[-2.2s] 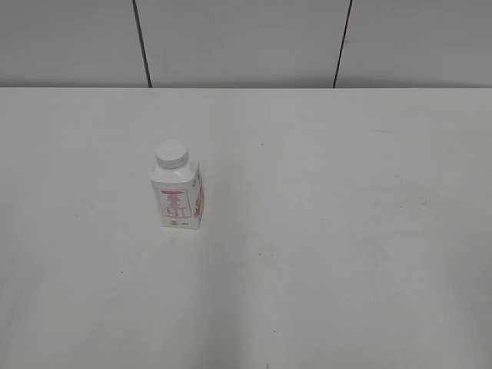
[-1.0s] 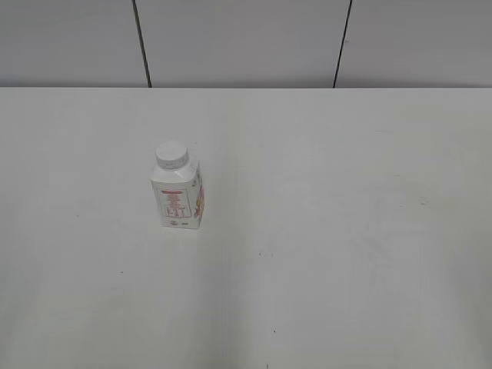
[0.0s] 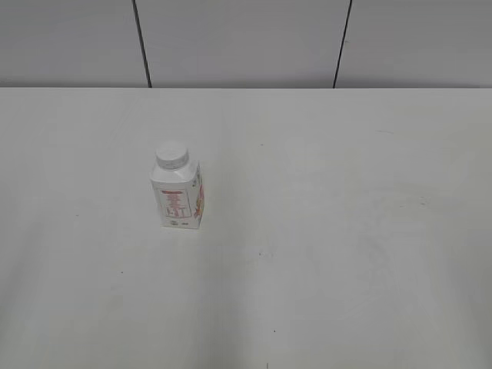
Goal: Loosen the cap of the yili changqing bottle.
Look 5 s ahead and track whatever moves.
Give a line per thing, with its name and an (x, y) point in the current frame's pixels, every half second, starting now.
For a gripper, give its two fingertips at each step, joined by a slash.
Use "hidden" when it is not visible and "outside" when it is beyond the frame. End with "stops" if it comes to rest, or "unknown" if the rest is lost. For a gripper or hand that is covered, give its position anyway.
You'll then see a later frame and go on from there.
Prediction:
white yogurt bottle: (178, 189) (178, 189) (178, 189) (178, 189) (178, 189) (178, 189) (178, 189) (179, 189) (181, 188) (191, 189) (238, 182)
white bottle cap: (172, 155) (172, 155) (172, 155) (172, 155) (172, 155) (172, 155) (172, 155) (174, 154) (175, 153) (184, 154) (233, 147)
robot's left gripper: outside outside outside outside outside (42, 150)/(75, 165) (118, 176)/(139, 200) (148, 173)/(165, 199) (177, 184)/(191, 212) (181, 185)/(191, 205) (234, 183)/(242, 205)

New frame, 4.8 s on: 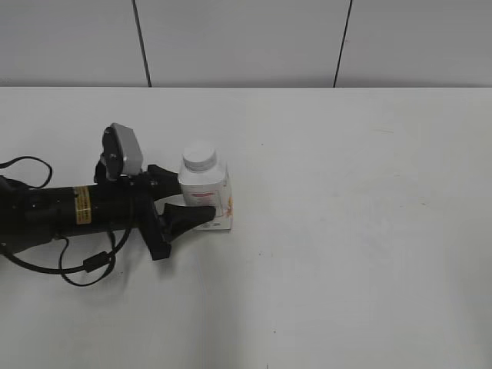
white yogurt bottle: (206, 191) (272, 188) (298, 201) stops
white bottle cap: (200, 156) (271, 151) (300, 165) (297, 169) (297, 169) stops
robot's left gripper: (201, 189)/(210, 210) (276, 176)/(285, 200) (294, 196)/(303, 220) (287, 200)/(298, 222) stops
robot's right gripper: outside outside outside outside outside outside (485, 130)/outside (395, 107)/(439, 96) (297, 142)/(341, 137) (281, 164)/(323, 163) (280, 175)/(320, 174)

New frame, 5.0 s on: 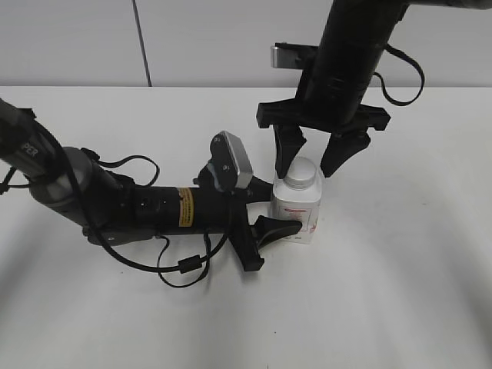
robot's right gripper: (280, 173)/(320, 172) (283, 180)/(316, 178) (289, 182)/(312, 172) (301, 184)/(295, 162) (296, 188)/(289, 157) (281, 156)/(300, 133) (279, 144)/(322, 142) (274, 167)/(315, 166) (281, 168)/(309, 166) (296, 178)/(292, 157) (294, 185)/(289, 152)

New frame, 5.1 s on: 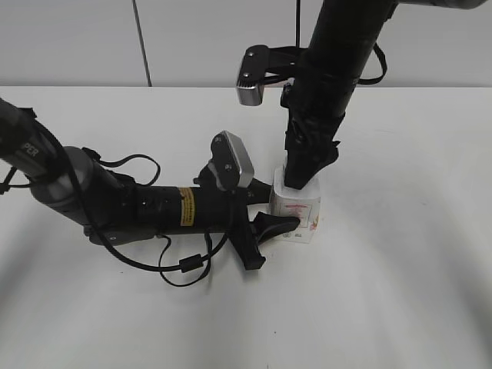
white bottle cap: (299, 168) (299, 168) (299, 166) (299, 165) (300, 165) (299, 162) (305, 147) (322, 127) (369, 130) (409, 165) (390, 194)
robot's right gripper: (293, 184)/(290, 151) (277, 146)/(310, 133) (275, 154)/(318, 153) (280, 168)/(313, 167) (286, 173)/(306, 162) (300, 178)/(293, 157) (300, 165)/(293, 143) (306, 137)/(322, 121) (350, 129)/(375, 119) (398, 181)/(424, 176) (373, 194)/(397, 191)

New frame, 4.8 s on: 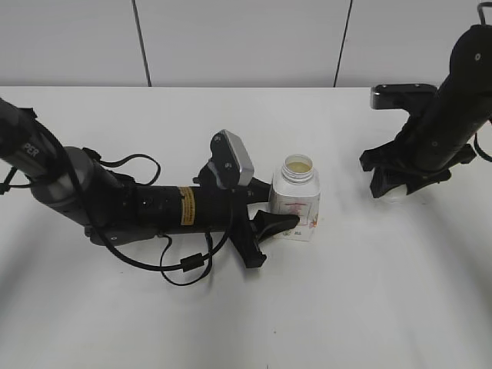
white bottle cap: (393, 191) (385, 200) (378, 204) (375, 206) stops
robot's left gripper: (287, 199)/(296, 219) (287, 199)/(296, 219) (287, 199)/(296, 219) (287, 199)/(296, 220) (279, 197)/(296, 233) (236, 193)/(251, 223) (170, 173)/(193, 197) (116, 141)/(147, 161) (69, 117)/(106, 132) (15, 132)/(54, 144) outside/(14, 112)
robot's right gripper: (377, 192)/(402, 190) (371, 200)/(395, 197) (362, 204)/(385, 204) (356, 207)/(391, 205) (352, 196)/(388, 195) (348, 175)/(384, 175) (351, 143)/(387, 142) (362, 112)/(400, 108) (390, 87)/(429, 82) (432, 87)/(474, 79) (477, 43)/outside

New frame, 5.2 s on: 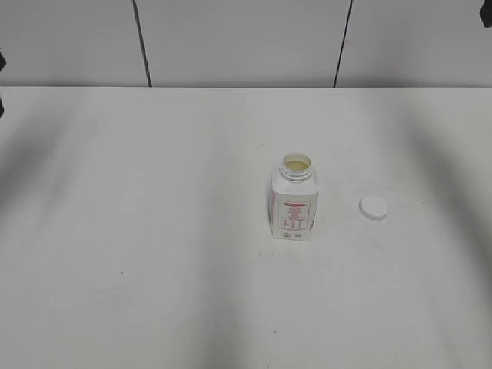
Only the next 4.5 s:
robot's right gripper: (490, 21)/outside outside outside outside outside outside stops

